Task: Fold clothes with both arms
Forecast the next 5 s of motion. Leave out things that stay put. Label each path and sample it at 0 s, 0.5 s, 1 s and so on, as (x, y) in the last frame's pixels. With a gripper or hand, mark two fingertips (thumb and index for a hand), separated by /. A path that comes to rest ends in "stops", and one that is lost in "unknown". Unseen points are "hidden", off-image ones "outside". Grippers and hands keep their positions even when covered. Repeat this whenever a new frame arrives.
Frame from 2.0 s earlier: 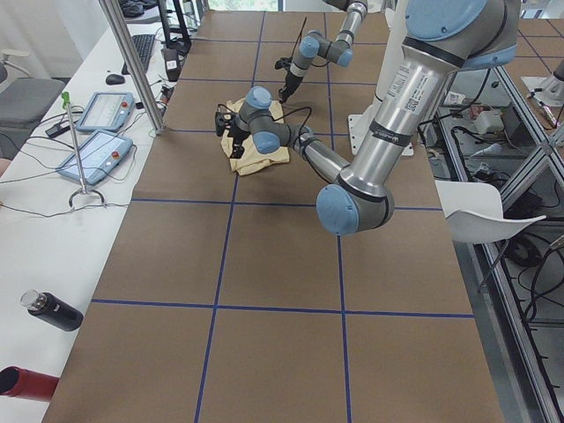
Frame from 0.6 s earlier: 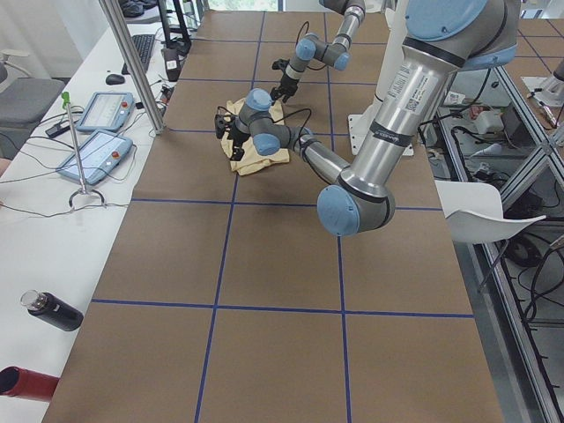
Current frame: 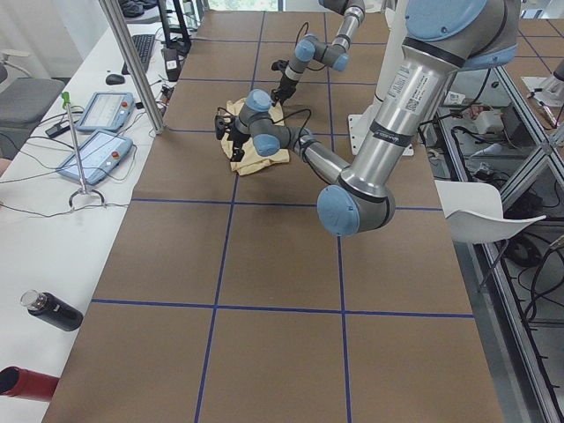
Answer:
pale yellow shirt: (256, 137) (256, 137) (270, 131) (284, 126) (288, 126) (292, 126) stops
robot's left gripper: (232, 161)/(230, 141) (232, 161)/(230, 142) (233, 157)/(231, 138) (246, 137)/(243, 116) (264, 123)/(260, 102) (292, 127)/(287, 107) (299, 138)/(292, 118) (303, 144)/(297, 126) (306, 149)/(300, 135) (307, 155)/(301, 143) (304, 160)/(299, 148)
robot's right gripper: (273, 106)/(280, 105) (276, 105)/(277, 104) (296, 97)/(297, 96) (337, 97)/(337, 96) (335, 93)/(341, 86) (305, 88)/(314, 81) (281, 86)/(289, 79) (275, 82)/(282, 73) stops

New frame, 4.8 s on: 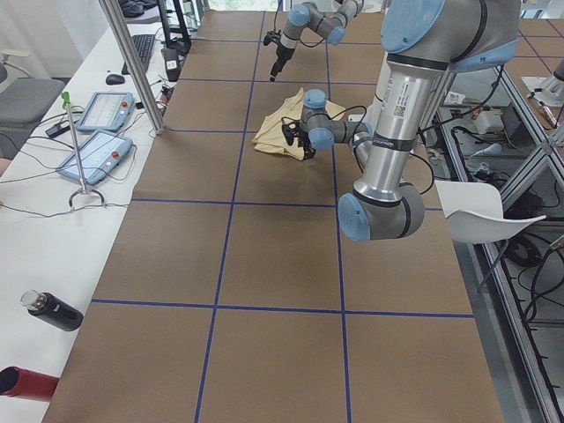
pale yellow shirt: (295, 126) (295, 126) (295, 126) (295, 126) (290, 127) (285, 129) (279, 132) (271, 139) stops
robot's left gripper: (305, 159)/(300, 147) (303, 160)/(298, 149) (301, 160)/(298, 151) (296, 154)/(296, 154) (292, 153)/(292, 153) (276, 152)/(276, 152) (235, 145)/(235, 145) (210, 149)/(209, 141) (222, 149)/(221, 129) (229, 150)/(229, 129) (232, 154)/(232, 133)
robot's right gripper: (272, 81)/(279, 73) (272, 82)/(279, 73) (272, 83)/(279, 74) (272, 83)/(279, 74) (272, 83)/(279, 74) (272, 83)/(279, 74) (273, 83)/(279, 73) (274, 84)/(281, 75) (283, 96)/(294, 90) (303, 111)/(316, 107) (307, 115)/(322, 115)

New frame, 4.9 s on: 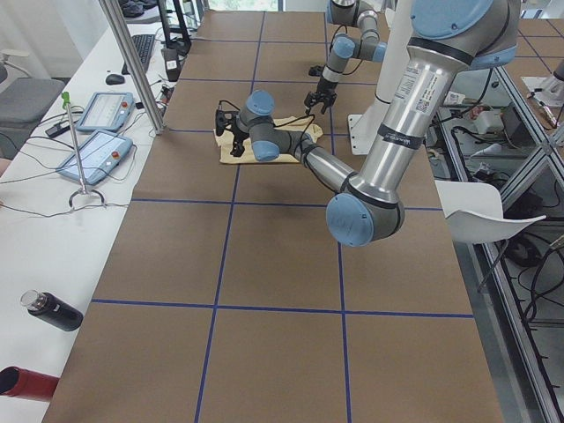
robot's left gripper: (232, 153)/(232, 132) (233, 156)/(232, 135) (233, 157)/(232, 136) (233, 157)/(232, 136) (233, 157)/(232, 136) (233, 157)/(232, 136) (234, 156)/(232, 135) (234, 156)/(232, 135) (234, 156)/(232, 135) (239, 152)/(235, 130) (269, 135)/(262, 114)
robot's right gripper: (307, 115)/(321, 114) (307, 120)/(320, 120) (306, 120)/(318, 121) (306, 120)/(316, 120) (304, 122)/(315, 122) (305, 123)/(316, 123) (306, 123)/(317, 123) (310, 124)/(314, 124) (311, 124)/(311, 124) (312, 121)/(313, 121) (315, 117)/(315, 117)

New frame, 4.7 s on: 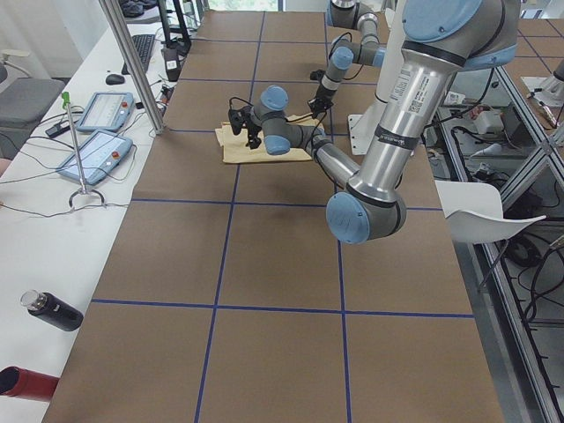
robot's left gripper: (247, 145)/(241, 124) (281, 132)/(273, 113) (307, 138)/(298, 121) (322, 149)/(311, 132) (327, 152)/(316, 135) (331, 154)/(317, 140) (331, 153)/(315, 141) (328, 156)/(313, 144) (322, 154)/(316, 149) (321, 150)/(321, 150) (333, 131)/(332, 131)
robot's right gripper: (313, 118)/(314, 118) (315, 117)/(315, 117) (315, 117)/(316, 117) (315, 117)/(316, 117) (315, 117)/(316, 117) (315, 116)/(315, 116) (315, 116)/(315, 116) (315, 116)/(315, 116) (315, 115)/(315, 115) (315, 115)/(315, 115) (322, 108)/(322, 108)

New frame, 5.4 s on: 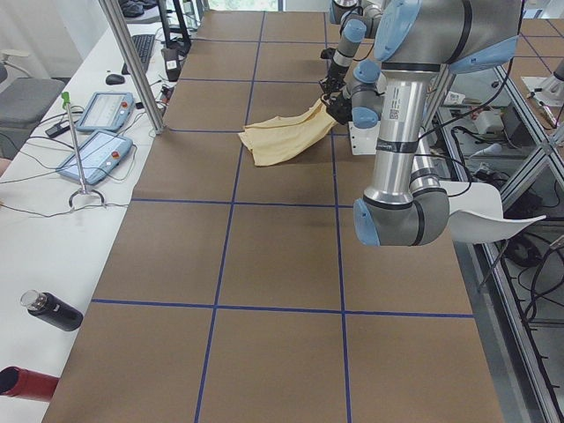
pale yellow shirt: (288, 136) (282, 137) (276, 140) (267, 144) (259, 147) (253, 147) (251, 148) stops
robot's left gripper: (337, 119)/(336, 119) (320, 117)/(320, 117) (294, 128)/(294, 127) (259, 140)/(259, 140) (247, 155)/(247, 155) (242, 159)/(242, 158) (232, 161)/(232, 160) (221, 163)/(218, 159) (222, 162)/(219, 157) (249, 179)/(249, 160) (249, 208)/(259, 186)
robot's right gripper: (325, 100)/(325, 100) (306, 94)/(306, 94) (279, 102)/(279, 102) (255, 115)/(255, 115) (245, 118)/(245, 118) (236, 122)/(237, 122) (230, 124)/(234, 124) (221, 119)/(231, 118) (224, 102)/(239, 100) (243, 68)/(252, 60) (258, 35)/(260, 26)

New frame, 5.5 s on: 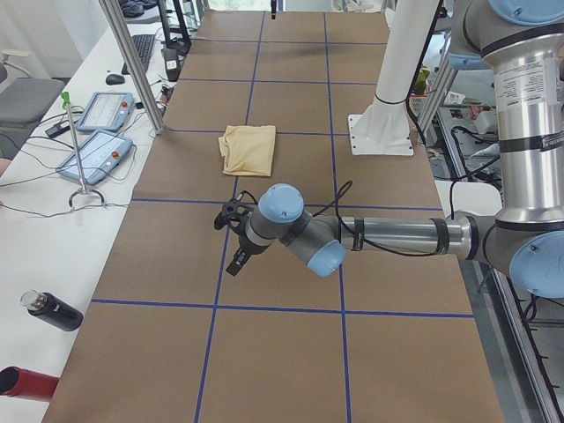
human hand: outside outside outside outside outside outside outside outside (13, 101)/(8, 107) (36, 97)/(32, 105) (62, 89)/(58, 100)
robot's left gripper: (232, 268)/(249, 244) (234, 277)/(251, 251) (237, 258)/(253, 233) (243, 254)/(259, 228) (247, 257)/(262, 231) (250, 264)/(262, 237) (249, 260)/(258, 232) (249, 256)/(257, 228) (238, 256)/(248, 228) (233, 250)/(244, 222) (236, 254)/(245, 226)
robot's right gripper: (274, 20)/(274, 12) (278, 21)/(278, 14) (278, 21)/(278, 14) (279, 23)/(279, 16) (277, 18)/(277, 11) (281, 11)/(281, 5) stops

